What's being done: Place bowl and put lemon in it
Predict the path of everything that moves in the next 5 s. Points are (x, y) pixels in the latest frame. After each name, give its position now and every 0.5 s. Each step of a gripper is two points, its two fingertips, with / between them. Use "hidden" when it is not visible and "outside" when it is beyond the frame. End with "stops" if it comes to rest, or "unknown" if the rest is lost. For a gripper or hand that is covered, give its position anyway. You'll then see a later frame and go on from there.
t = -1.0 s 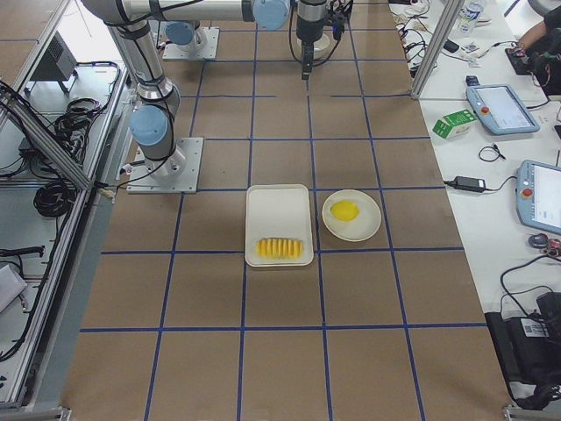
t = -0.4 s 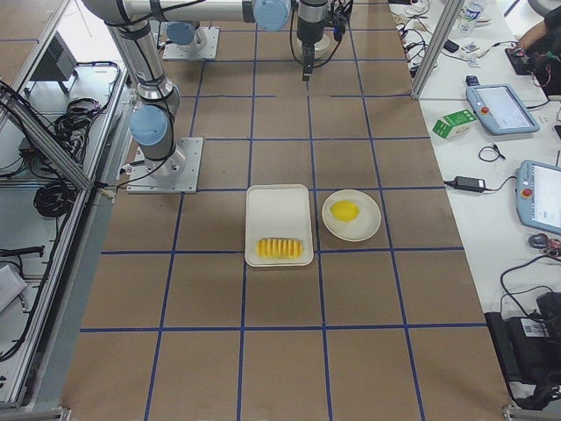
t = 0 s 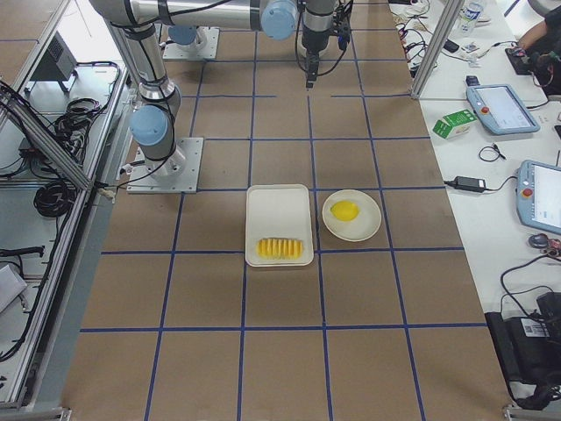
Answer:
yellow lemon: (345, 210) (345, 210) (345, 210) (345, 210) (345, 210) (344, 209) (344, 204) (343, 199) (342, 179) (336, 142) (331, 106)
white bowl: (313, 45) (313, 45) (313, 45) (313, 45) (313, 45) (313, 48) (312, 60) (311, 73) (309, 79) (309, 81) (308, 84)
right gripper: (309, 88)/(309, 82) (327, 128)/(327, 120) (336, 161)/(336, 153) (345, 195)/(344, 185) (350, 216)/(349, 206) (349, 218)/(348, 206) (348, 213)/(347, 201) (347, 207)/(346, 196) (345, 187)/(344, 176) (339, 150)/(339, 140) (334, 113)/(334, 103)
left gripper: outside outside outside outside (311, 41)/(312, 37) (311, 43)/(312, 39) (310, 55)/(310, 52) (309, 67)/(309, 64) (308, 71)/(308, 68) (308, 66)/(308, 61) (308, 60)/(308, 54)

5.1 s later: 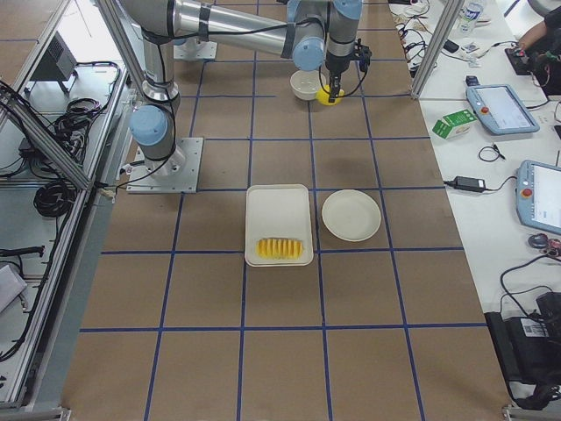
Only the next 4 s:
yellow lemon: (330, 96) (325, 79) (318, 69) (314, 70) (312, 76) (309, 81) stops
right gripper: (332, 103)/(332, 93) (327, 86)/(327, 77) (320, 76)/(320, 68) (316, 77)/(316, 69) (314, 82)/(314, 74) (312, 87)/(312, 79) (314, 90)/(314, 82) (319, 90)/(319, 83) (325, 91)/(325, 84)

